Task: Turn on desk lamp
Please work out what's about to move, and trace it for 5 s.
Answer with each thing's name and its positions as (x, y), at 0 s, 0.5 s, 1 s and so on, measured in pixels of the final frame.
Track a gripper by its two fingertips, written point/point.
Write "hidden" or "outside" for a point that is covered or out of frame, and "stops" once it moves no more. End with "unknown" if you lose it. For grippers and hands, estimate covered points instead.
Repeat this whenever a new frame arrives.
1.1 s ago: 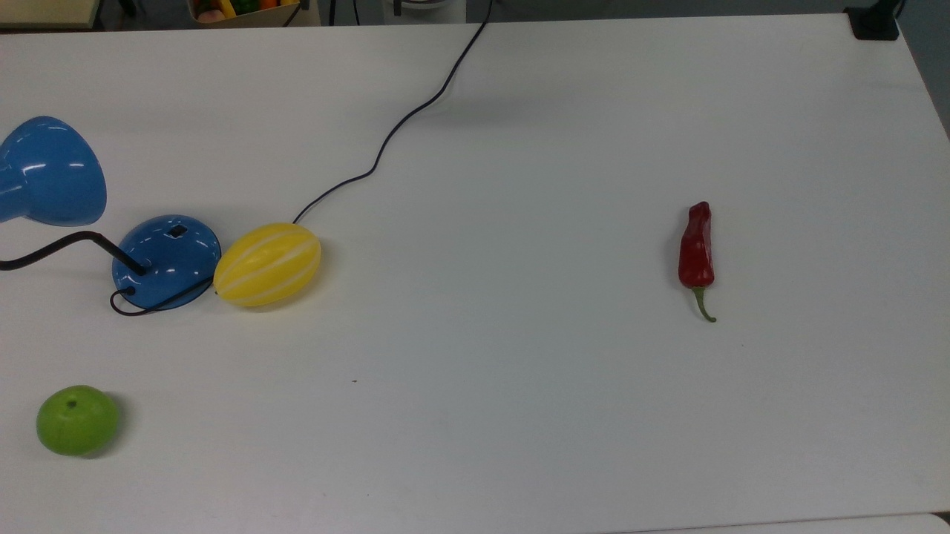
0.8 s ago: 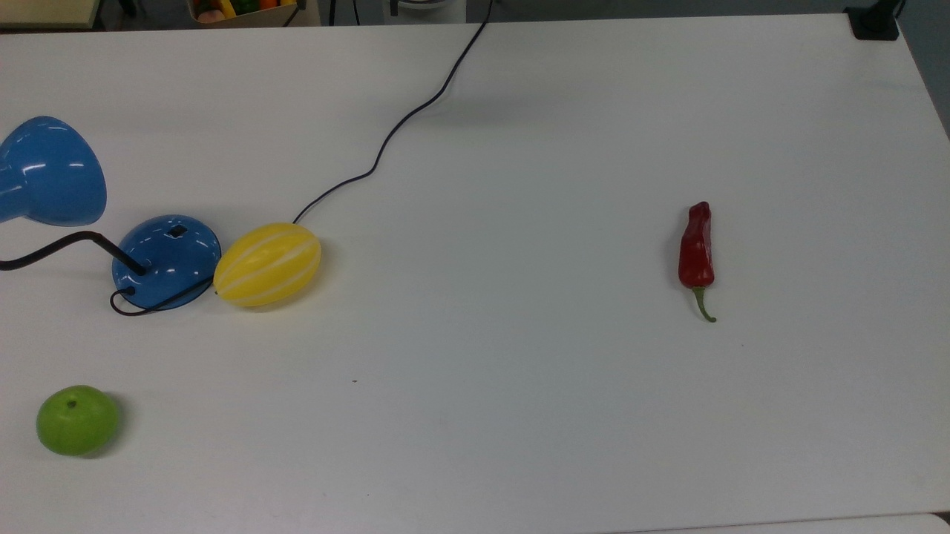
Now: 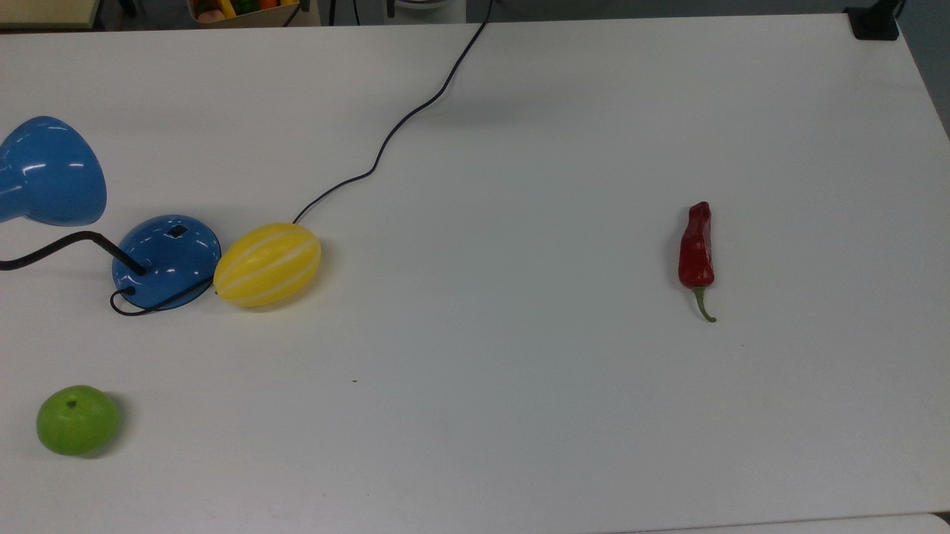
gripper: (308, 3)/(388, 8) (332, 12)/(365, 14) (348, 14)/(349, 14) (305, 28)/(305, 28) (265, 95)/(265, 95) (228, 154)/(229, 154) (195, 196)/(196, 196) (179, 214)/(180, 214) (175, 226)/(176, 227) (174, 232)/(175, 233) (172, 236)/(173, 236)

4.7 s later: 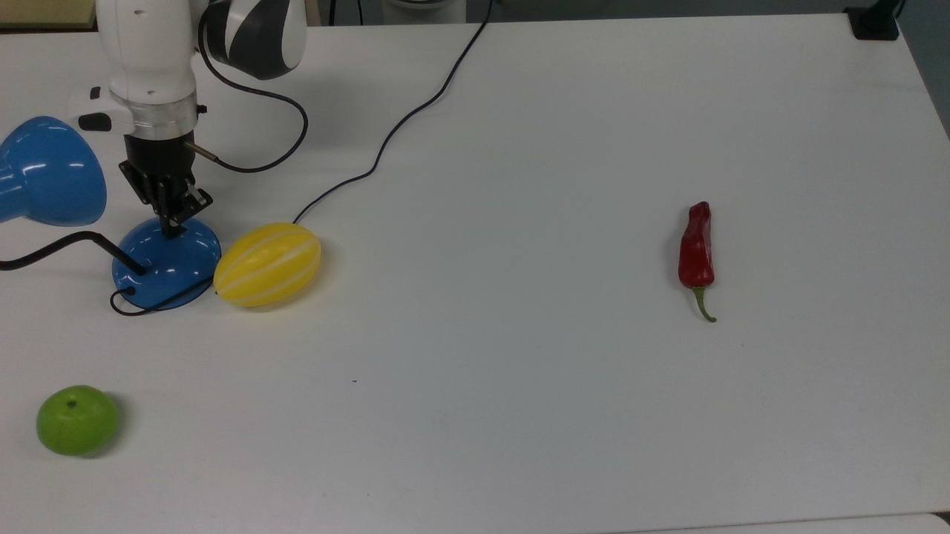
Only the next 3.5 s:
gripper: (173, 235)/(173, 236) (172, 236)/(173, 237) (170, 239)/(171, 239) (167, 236)/(168, 236) (224, 197)/(225, 197) (320, 142)/(321, 143) (375, 79)/(376, 80) (366, 20)/(386, 21)

